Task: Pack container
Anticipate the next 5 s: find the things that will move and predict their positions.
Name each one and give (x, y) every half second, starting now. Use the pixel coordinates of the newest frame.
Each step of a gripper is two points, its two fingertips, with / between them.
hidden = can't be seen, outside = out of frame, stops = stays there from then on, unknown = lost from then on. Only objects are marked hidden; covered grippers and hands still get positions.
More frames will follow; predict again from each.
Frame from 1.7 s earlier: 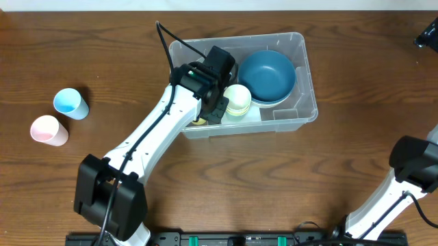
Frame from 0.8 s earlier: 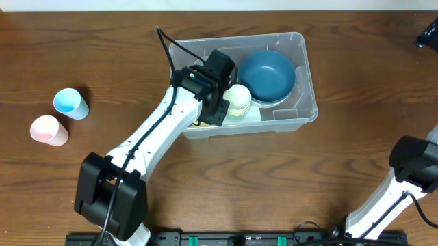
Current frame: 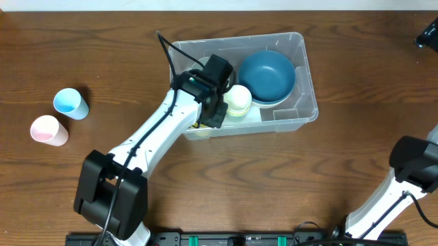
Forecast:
light blue cup: (71, 103) (71, 103) (71, 103) (71, 103) (75, 103) (98, 78) hidden (201, 109) (200, 114) stops
robot's left gripper: (207, 112)/(214, 115) (141, 56)/(159, 55) (67, 73)/(86, 66) (79, 93)/(93, 87) (88, 93)/(89, 92) (108, 69)/(109, 69) (176, 71)/(176, 71) (213, 106)/(214, 106) (210, 109)/(216, 111) (194, 102)/(204, 105) (69, 91)/(89, 83)

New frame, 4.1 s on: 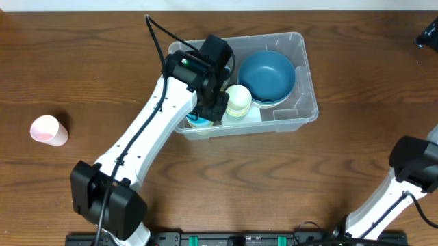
pink cup: (49, 131) (49, 131) (49, 131) (53, 132) (62, 127) (76, 104) hidden hidden (201, 109) stops
robot's left gripper: (208, 108)/(217, 111) (185, 98)/(195, 101) (60, 96)/(79, 87) (62, 131)/(77, 120) (76, 124)/(77, 124) (100, 75)/(100, 74) (196, 73)/(197, 73) (206, 93)/(206, 93) (207, 107)/(208, 107) (215, 111)/(216, 112) (206, 109)/(222, 116)

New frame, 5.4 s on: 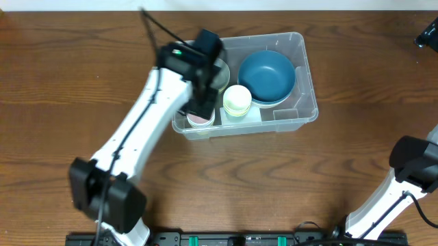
robot's left gripper: (187, 102)/(206, 108) (67, 82)/(111, 72) (56, 88)/(94, 72) (63, 89)/(99, 73) (57, 88)/(95, 72) (20, 82)/(72, 68) (102, 114)/(142, 116) (124, 132)/(158, 135) (126, 137)/(161, 139) stops

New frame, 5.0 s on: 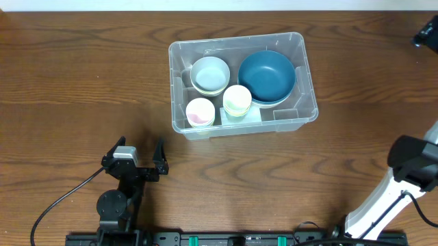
robot's right gripper: (413, 40)/outside (312, 30)/(355, 39) (340, 21)/(393, 26) (335, 102)/(379, 103) (309, 134)/(348, 128) (306, 140)/(343, 134) stops

